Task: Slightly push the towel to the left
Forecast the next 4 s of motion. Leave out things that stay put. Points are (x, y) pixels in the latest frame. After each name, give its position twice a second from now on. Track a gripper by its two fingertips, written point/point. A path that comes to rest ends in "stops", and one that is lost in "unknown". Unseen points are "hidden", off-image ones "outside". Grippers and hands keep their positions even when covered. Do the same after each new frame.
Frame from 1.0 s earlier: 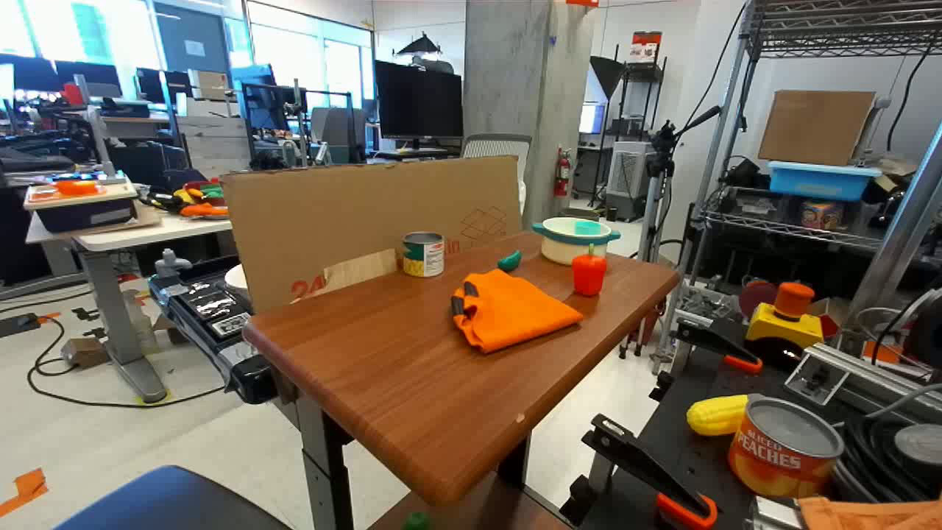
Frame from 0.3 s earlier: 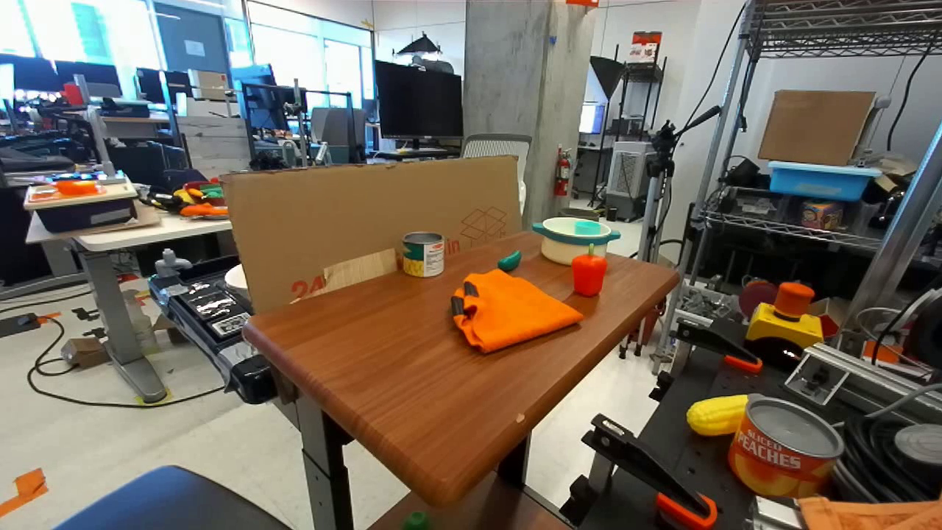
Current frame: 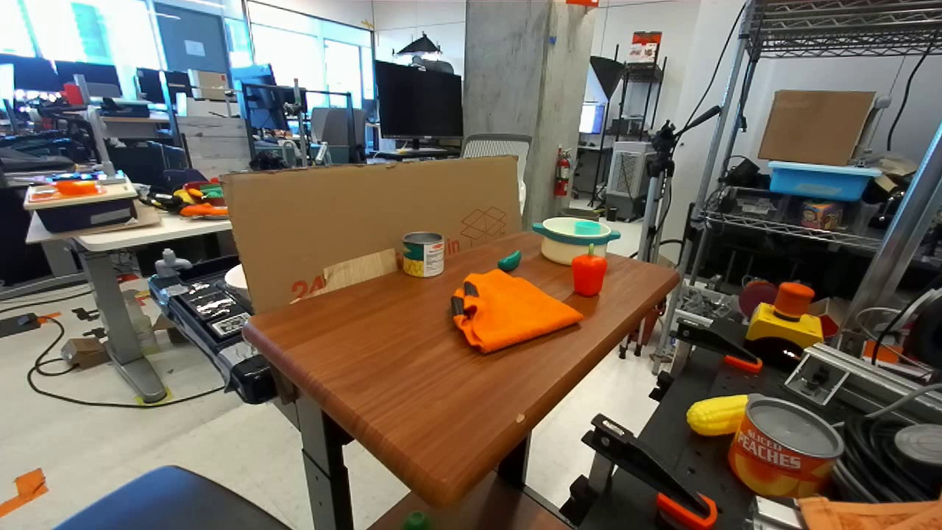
orange folded towel: (511, 311) (511, 311) (511, 311) (511, 311) (511, 311) (484, 316) (426, 325) (402, 327) (403, 329)
robot gripper: outside outside (539, 140)/(595, 124) (522, 222)/(574, 201) (510, 290)/(559, 265) (472, 320)/(526, 291) (396, 327)/(462, 298) (361, 319)/(432, 296) (401, 290)/(471, 271)

